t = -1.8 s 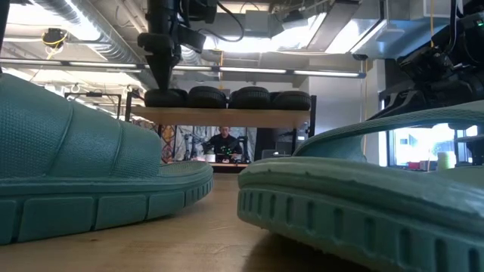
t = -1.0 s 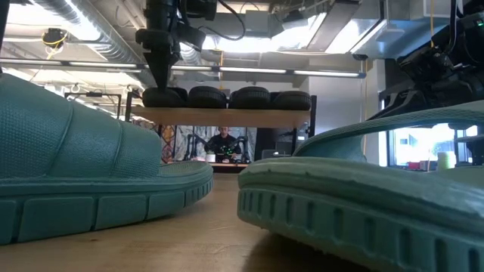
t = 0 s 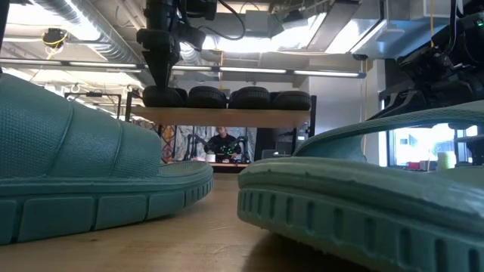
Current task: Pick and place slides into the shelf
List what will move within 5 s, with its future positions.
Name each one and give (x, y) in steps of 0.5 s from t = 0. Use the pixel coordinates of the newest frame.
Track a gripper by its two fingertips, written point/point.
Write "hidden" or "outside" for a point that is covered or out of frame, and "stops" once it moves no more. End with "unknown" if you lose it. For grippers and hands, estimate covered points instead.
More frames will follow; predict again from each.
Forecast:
green slide sandal: (80, 168) (80, 168) (80, 168) (80, 168) (80, 168) (80, 168) (81, 168) (79, 168) (76, 154) (100, 105) (126, 104)
robot's left gripper: (164, 92)/(162, 93) (171, 70)/(169, 68) (190, 31)/(186, 27) outside (95, 47)/(40, 43) (69, 126)/(0, 153) (69, 128)/outside (82, 130)/(23, 154) (85, 125)/(83, 126) (152, 77)/(152, 77) (184, 101)/(184, 101)

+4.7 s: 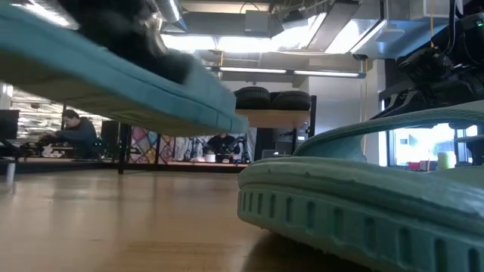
green slide sandal: (115, 81) (133, 120) (152, 159) (153, 160) stops
robot's left gripper: (176, 90)/(176, 90) (180, 109)/(180, 109) (160, 147)/(160, 147) (161, 149)/(163, 153) (159, 151)/(162, 162) (162, 131)/(164, 146) (124, 97)/(105, 98) (131, 113)/(110, 112) (120, 178)/(88, 186) (109, 124)/(70, 101) (118, 130)/(87, 115)

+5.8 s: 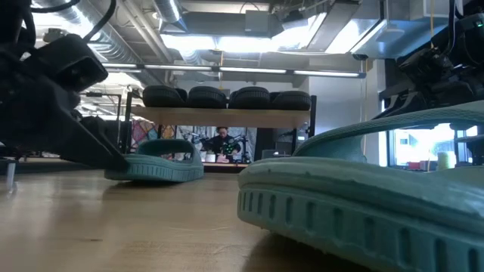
green slide sandal: (155, 162) (166, 162) (176, 162) (182, 162) stops
robot's left gripper: (128, 167)/(110, 160) (151, 162)/(145, 161) (165, 171)/(169, 176) (170, 174)/(176, 179) (178, 152)/(169, 144) (169, 42)/(135, 20) (175, 50)/(148, 33) (184, 61)/(163, 47) (186, 63)/(165, 50) (185, 68)/(163, 57) (183, 73)/(162, 62)
robot's right gripper: (371, 126)/(366, 126) (371, 126)/(366, 126) (371, 126)/(366, 126) (371, 127)/(366, 126) (371, 127)/(366, 126) (365, 111)/(360, 111) (364, 74)/(355, 76) (321, 52)/(314, 54) (308, 45)/(298, 49) outside outside

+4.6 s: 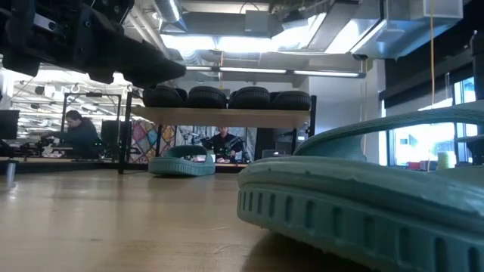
green slide sandal: (382, 192) (382, 192) (382, 192) (382, 192) (383, 195) (383, 195) (386, 195) (391, 196) (370, 189) (311, 136) (299, 95)
robot's left gripper: (184, 70)/(163, 59) (183, 73)/(162, 63) (183, 74)/(162, 64) (183, 76)/(161, 66) (183, 76)/(162, 66) (183, 78)/(161, 68) (184, 87)/(165, 79) stops
robot's right gripper: outside outside/(311, 1) (328, 62)/(298, 65) (371, 91)/(338, 94) (374, 124)/(340, 122) (372, 139)/(337, 135) (385, 165)/(345, 160) (372, 162)/(350, 160) (354, 160)/(353, 160) (282, 87)/(281, 87) (298, 81)/(298, 81)

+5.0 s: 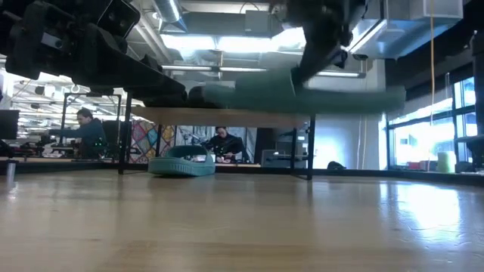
green slide sandal: (299, 95) (298, 132) (304, 165) (303, 167) (302, 169) (302, 171) (302, 171) (302, 171) (306, 171) (302, 169) (302, 169)
robot's left gripper: (183, 89)/(163, 81) (183, 90)/(163, 81) (183, 90)/(163, 81) (183, 90)/(163, 81) (190, 90)/(178, 79) (212, 156)/(213, 154) (217, 160)/(223, 154) (218, 176)/(225, 173) (222, 175)/(231, 173) (223, 172)/(233, 170) (212, 138)/(218, 130)
robot's right gripper: (298, 81)/(298, 81) (299, 122)/(299, 122) (303, 144)/(303, 145) (301, 143)/(305, 146) (308, 130)/(310, 132) (351, 138)/(349, 137) (363, 155)/(361, 151) (366, 173)/(365, 169) (368, 175)/(368, 174) (342, 158)/(338, 163) (350, 160)/(342, 163)

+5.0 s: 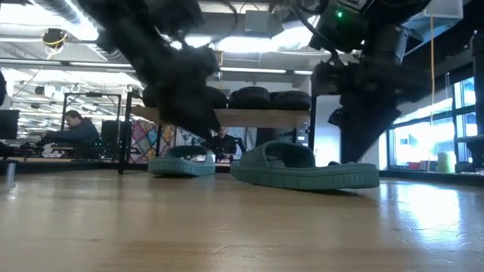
green slide sandal: (302, 169) (302, 169) (286, 168) (263, 167) (243, 167) (231, 166) (225, 165) (224, 165) (223, 165) (223, 165) (228, 165)
robot's left gripper: (212, 138)/(218, 130) (249, 31)/(240, 8) (247, 30)/(238, 6) (243, 40)/(234, 19) (241, 47)/(232, 27) (238, 52)/(230, 34) (237, 54)/(227, 36) (214, 74)/(195, 57) (227, 122)/(206, 101) (221, 177)/(215, 172) (224, 180)/(227, 183)
robot's right gripper: (350, 160)/(342, 163) (366, 175)/(351, 175) (330, 187)/(321, 186) (306, 182)/(299, 182) (284, 186)/(282, 186) (260, 174)/(260, 174) (260, 170)/(260, 171) (297, 102)/(293, 108) (323, 67)/(317, 76) (327, 72)/(321, 81) (327, 72)/(321, 81)

